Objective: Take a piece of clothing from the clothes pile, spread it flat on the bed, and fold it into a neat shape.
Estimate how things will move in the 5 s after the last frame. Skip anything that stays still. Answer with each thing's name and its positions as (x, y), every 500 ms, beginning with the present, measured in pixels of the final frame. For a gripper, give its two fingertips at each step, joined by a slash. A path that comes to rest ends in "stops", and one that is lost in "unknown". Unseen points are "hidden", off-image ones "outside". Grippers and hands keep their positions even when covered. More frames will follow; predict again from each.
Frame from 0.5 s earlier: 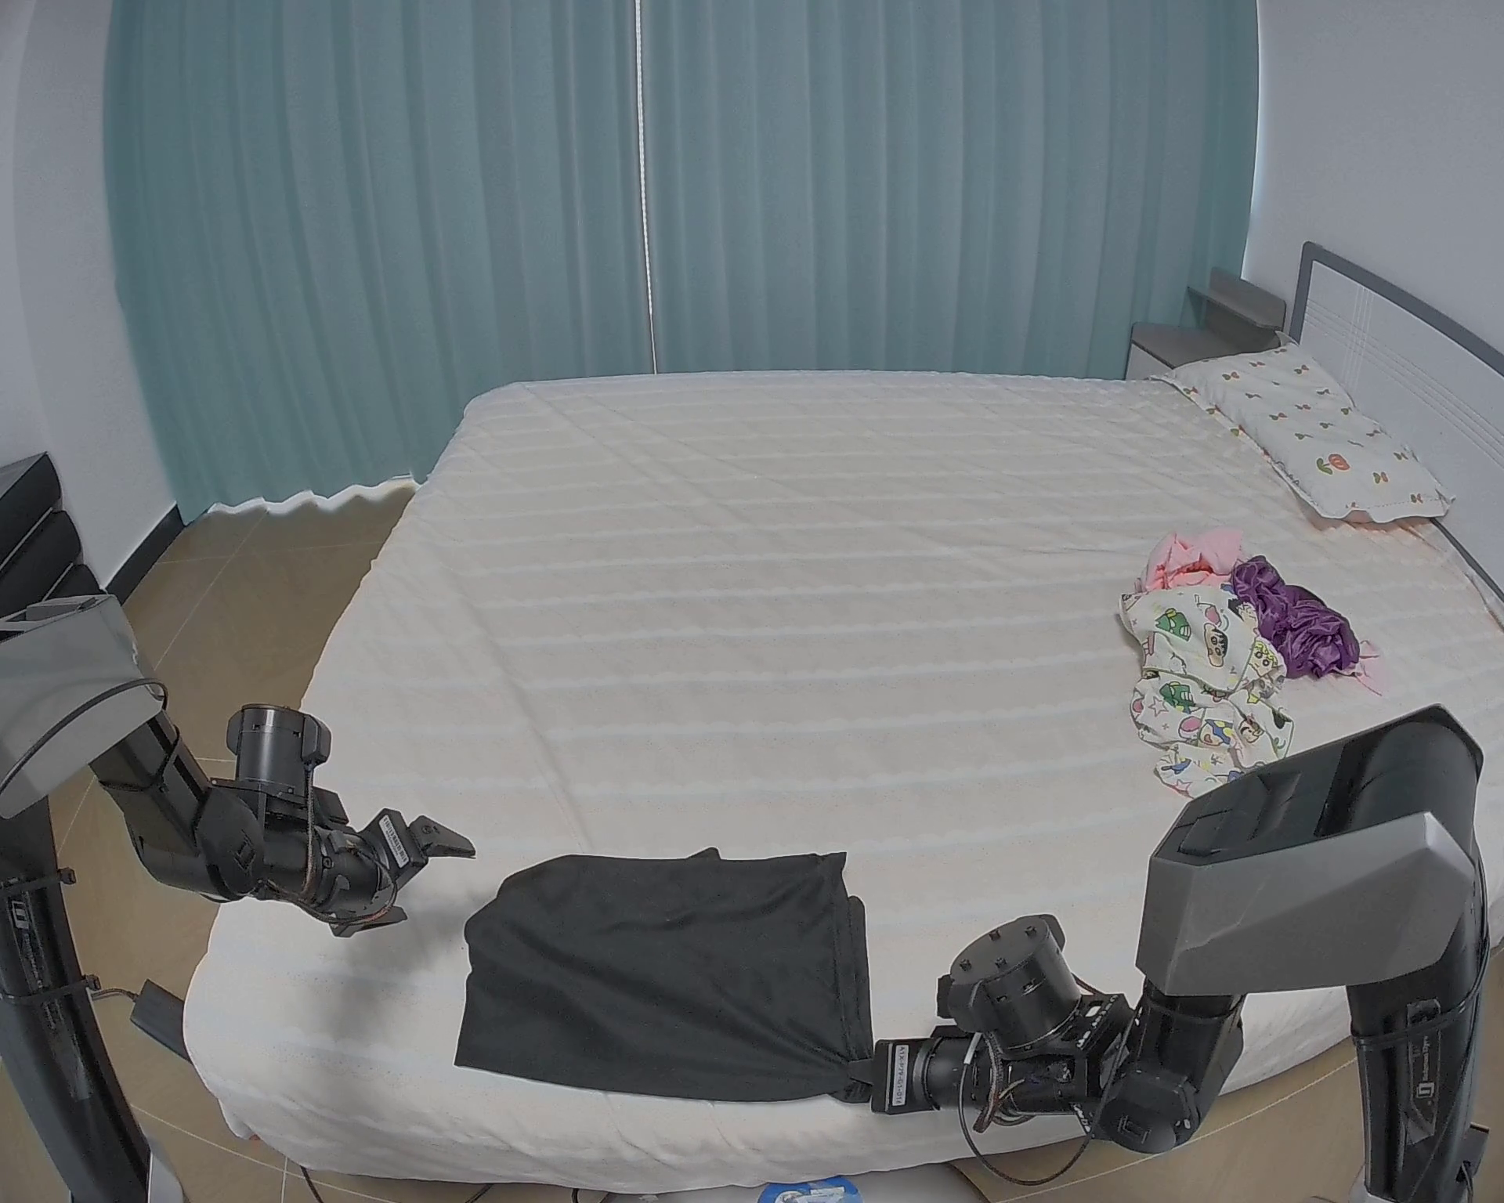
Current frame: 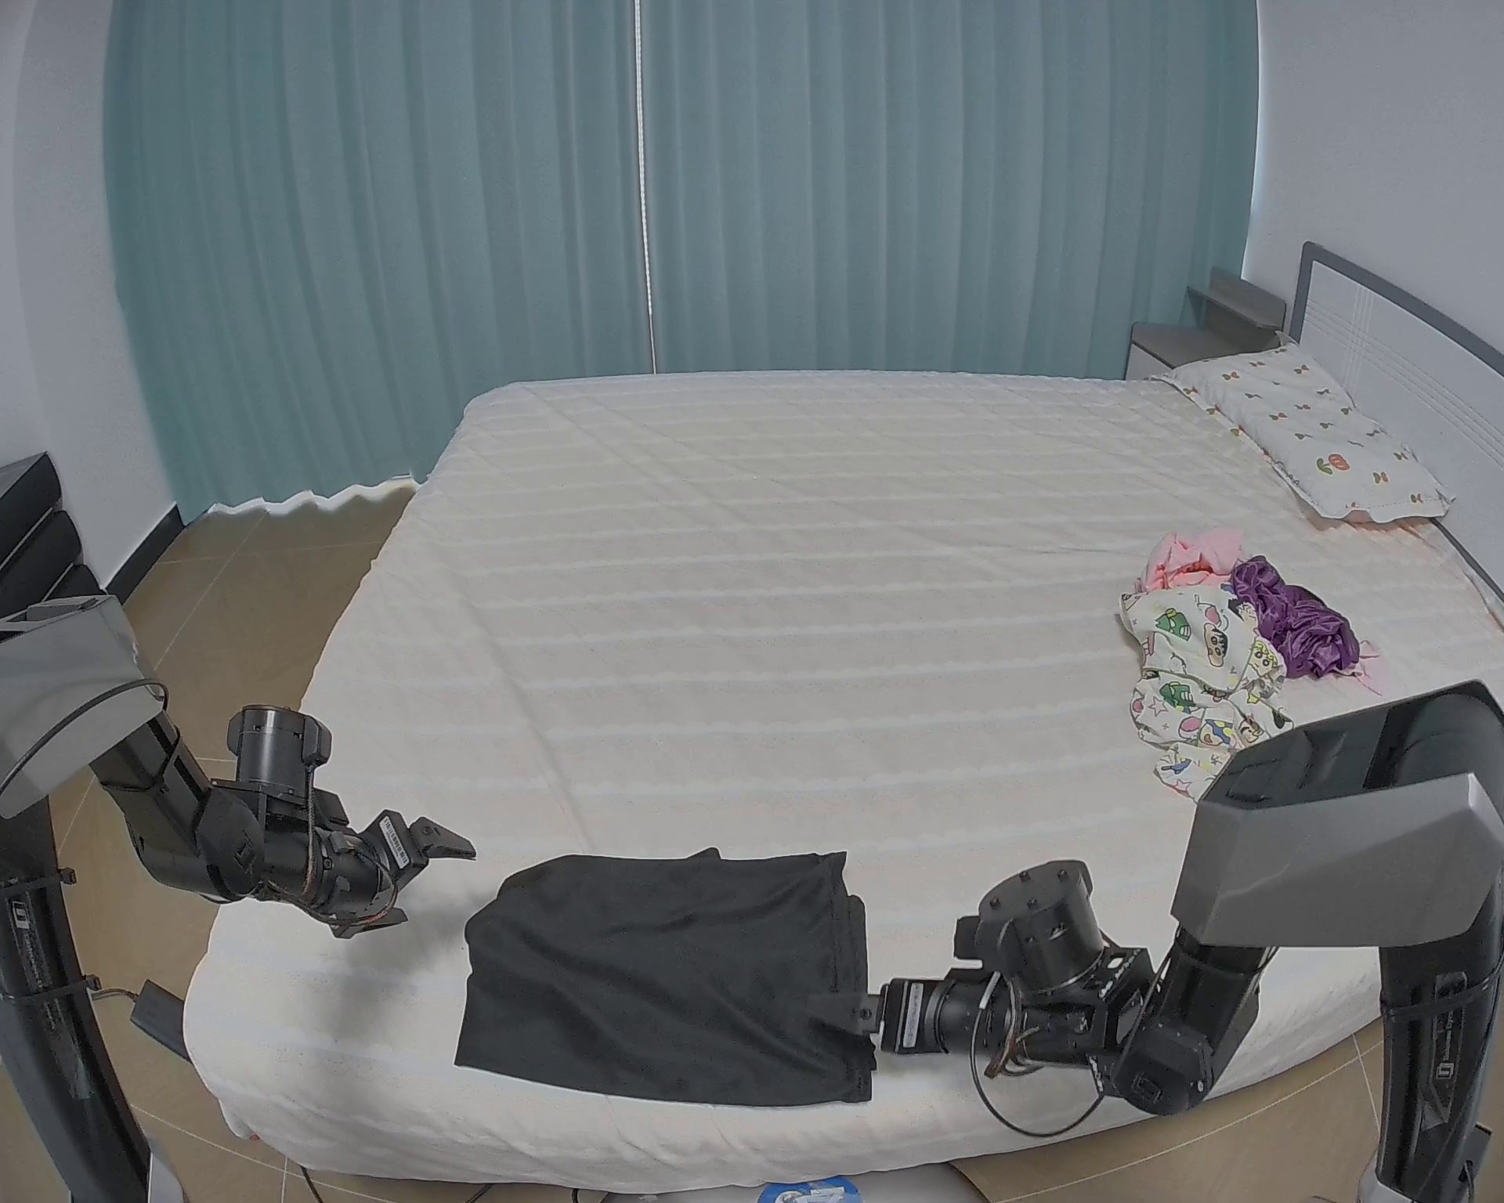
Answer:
robot's left gripper: (405, 912)/(472, 851) (406, 908)/(471, 844) (407, 907)/(471, 842) (406, 908)/(471, 843) (406, 908)/(471, 843) (467, 893)/(531, 816) (514, 904)/(588, 841) (495, 890)/(566, 830) (411, 793)/(473, 715) (250, 689)/(309, 600) (81, 678)/(147, 606)
robot's right gripper: (819, 973)/(914, 980) (807, 818)/(895, 847) (806, 839)/(851, 853) (845, 836)/(849, 838) (840, 816)/(886, 836) (824, 800)/(909, 839) (829, 795)/(914, 838) (854, 772)/(937, 817) (985, 719)/(1067, 776) (1186, 697)/(1267, 734) (1395, 695)/(1463, 710)

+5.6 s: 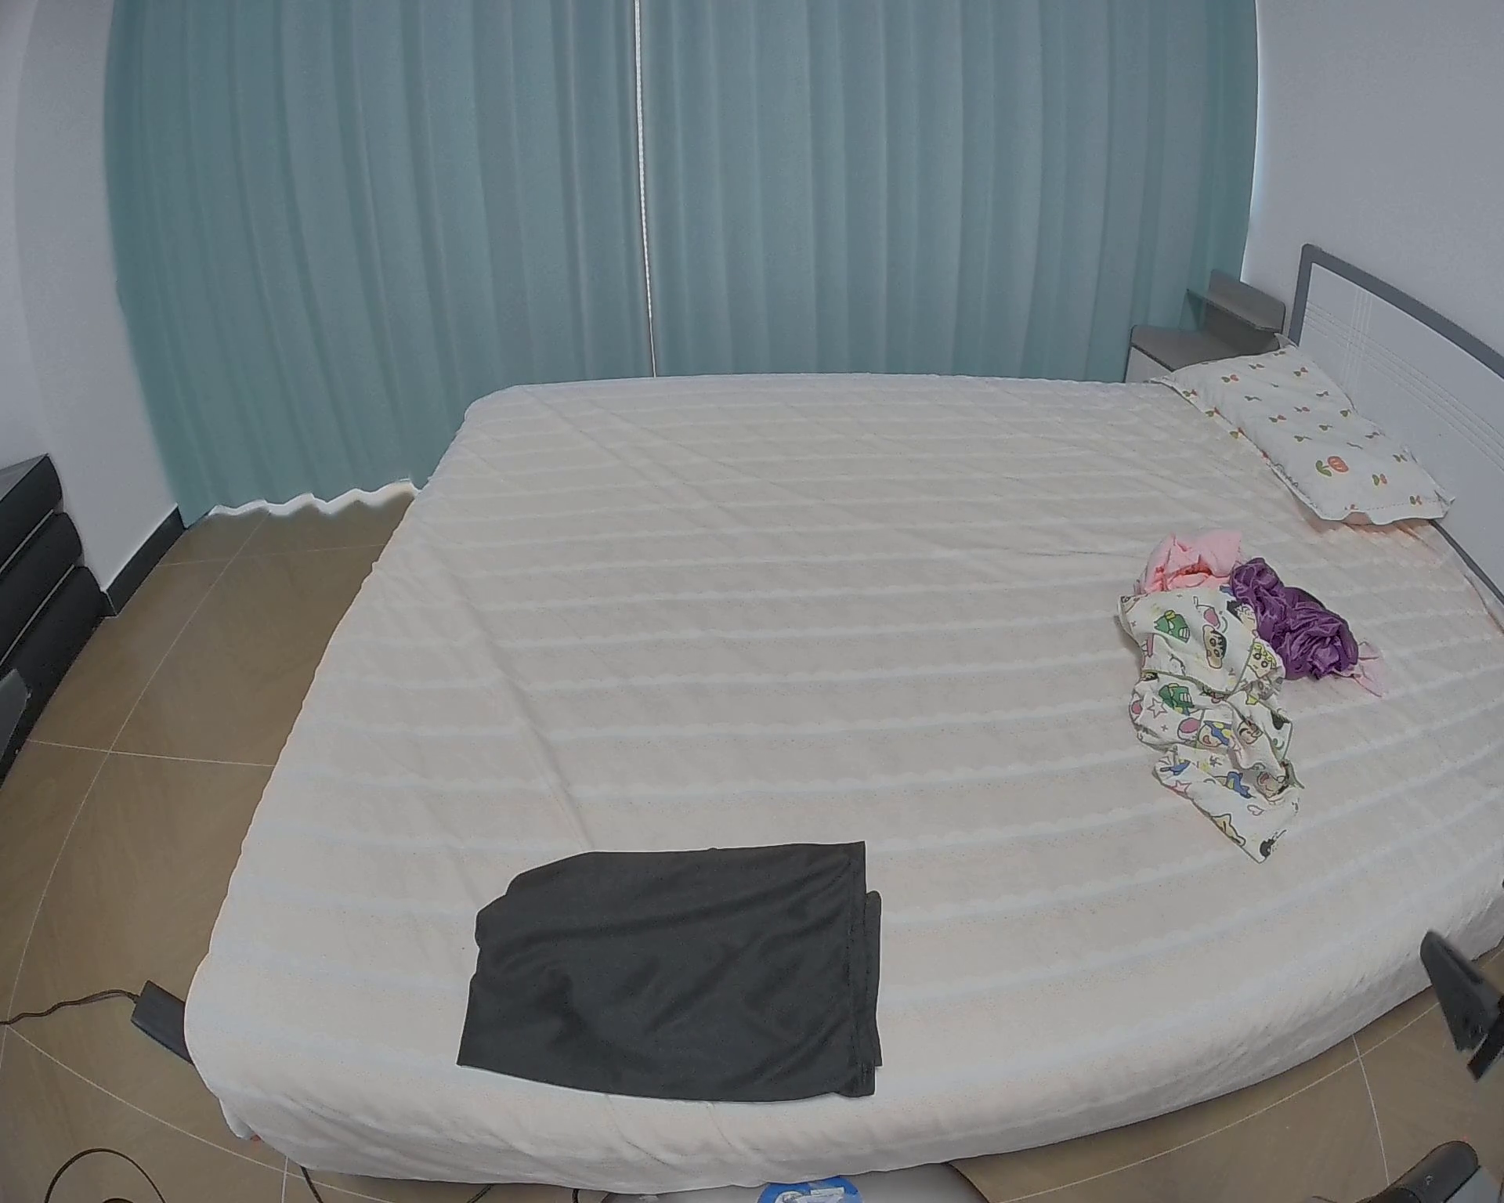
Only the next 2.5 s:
robot's left gripper: outside/(16, 694) (16, 893)/(107, 983) outside/(88, 1027) (32, 1004)/(131, 1038) (66, 999)/(173, 1055) (69, 1001)/(176, 1058)
robot's right gripper: (1432, 953)/outside (1419, 1043)/outside (1386, 1071)/(1479, 987) (1385, 1069)/(1472, 992) (1408, 1029)/(1496, 944) (1401, 1026)/(1484, 966)

